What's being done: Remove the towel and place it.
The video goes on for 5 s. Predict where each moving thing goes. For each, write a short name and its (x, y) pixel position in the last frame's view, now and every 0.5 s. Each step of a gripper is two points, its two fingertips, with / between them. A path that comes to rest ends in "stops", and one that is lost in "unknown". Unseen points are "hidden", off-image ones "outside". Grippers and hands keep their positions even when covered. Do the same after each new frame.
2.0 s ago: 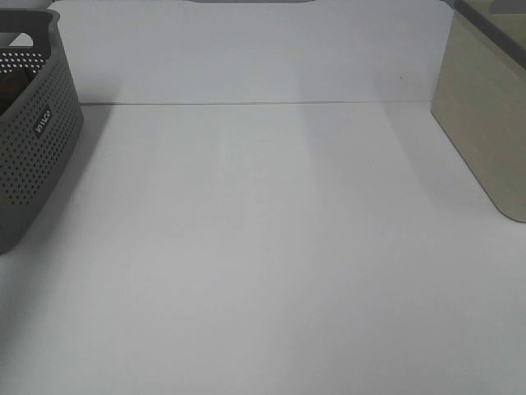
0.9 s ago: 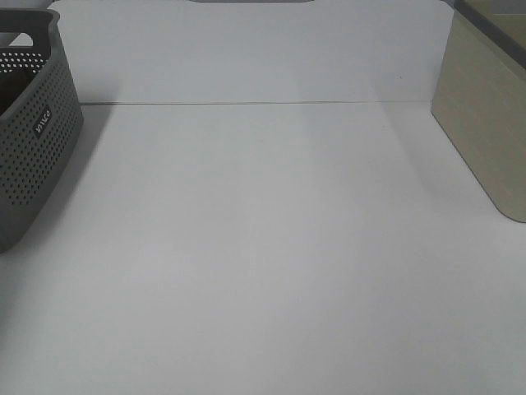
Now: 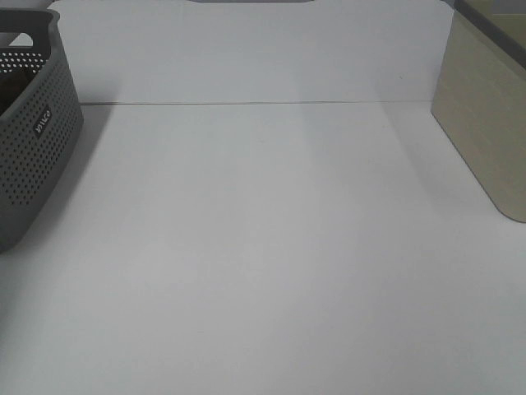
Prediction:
brown towel: (12, 87) (12, 87) (12, 87) (15, 82) (41, 66) (104, 56) (128, 57) (133, 58) (141, 59) (155, 49) (145, 41)
right gripper: outside outside outside outside outside (419, 66)/(420, 45) (290, 63)/(292, 44) (212, 83)/(213, 64) (221, 86)/(220, 69) (253, 63)/(251, 49) outside

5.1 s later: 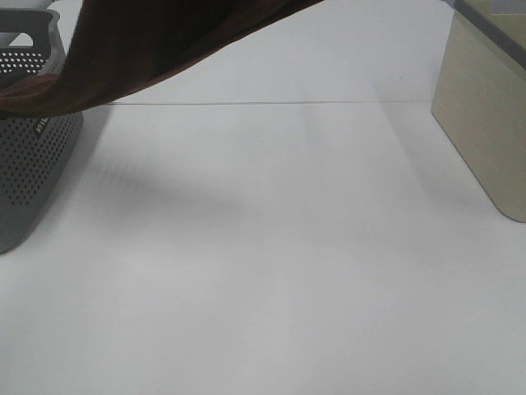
brown towel: (144, 39) (214, 54) (273, 66) (255, 66) (242, 59) (278, 56) (263, 59) (264, 64) (264, 69) (255, 73) (247, 78)

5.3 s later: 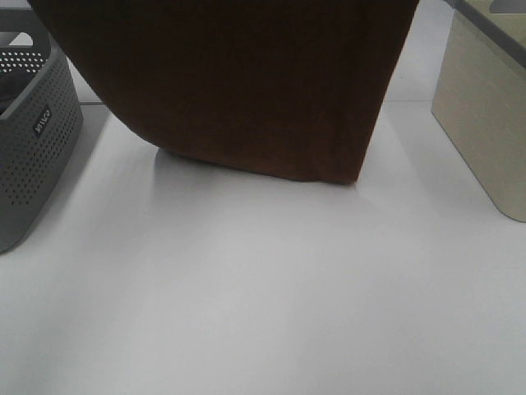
brown towel: (242, 81) (246, 97) (262, 164) (269, 232) (269, 270) (273, 281) stops
left gripper: outside outside (12, 251)/(29, 235) (17, 305)/(35, 290) (37, 374)/(55, 365) outside outside outside outside (130, 237)/(206, 255) (76, 157)/(148, 159)
right gripper: outside outside outside (505, 296)/(518, 306) (474, 320)/(487, 329) outside outside outside outside (369, 203)/(422, 195) (377, 117)/(435, 115)

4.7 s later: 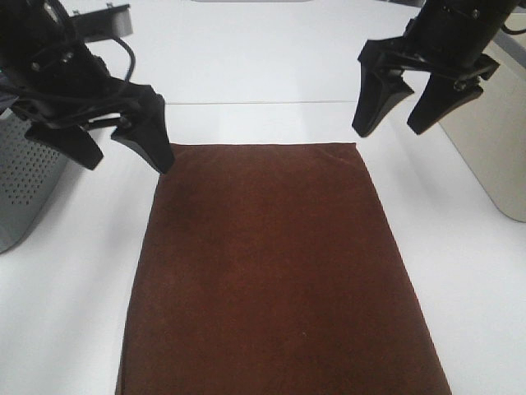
brown towel: (275, 281) (275, 281) (275, 281) (275, 281) (275, 281) (275, 281) (276, 281) (276, 281) (276, 271) (276, 257) (277, 249)
left gripper: (93, 168)/(165, 173) (66, 149)/(137, 149) (111, 146)/(173, 144) (133, 156)/(190, 152) (148, 164)/(202, 159) (158, 169)/(204, 164) (172, 170)/(202, 168) (186, 171)/(200, 171) (190, 145)/(196, 146) (189, 108)/(195, 109) (188, 91)/(195, 91)
right gripper: (361, 136)/(416, 133) (388, 103)/(448, 101) (369, 96)/(420, 101) (355, 131)/(400, 138) (345, 154)/(386, 161) (342, 157)/(378, 163) (339, 159)/(363, 163) (337, 160)/(347, 162) (336, 136)/(341, 135) (337, 103)/(343, 102) (337, 86)/(343, 85)

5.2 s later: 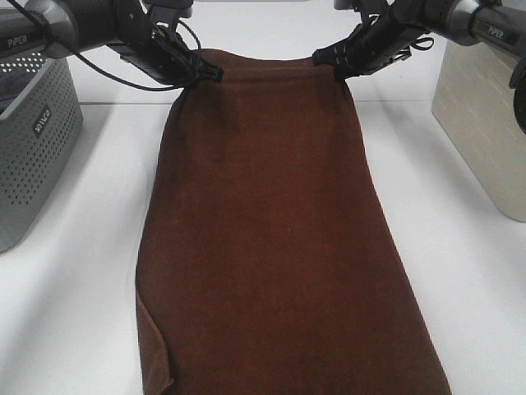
brown towel: (278, 247) (279, 248) (279, 252) (279, 256) stops
left gripper: (187, 86)/(195, 86) (188, 92)/(196, 90) (188, 102)/(196, 101) (187, 110)/(196, 108) (183, 108)/(201, 109) (162, 109)/(194, 117) (133, 105)/(181, 116) (100, 121)/(161, 130) (93, 185)/(153, 194) (131, 267)/(175, 283) (168, 350)/(197, 371)
right gripper: (337, 80)/(343, 79) (335, 82)/(342, 82) (332, 97)/(339, 96) (328, 100)/(342, 100) (322, 100)/(353, 100) (321, 95)/(357, 95) (330, 75)/(371, 75) (362, 53)/(414, 57) (387, 53)/(445, 58) outside outside

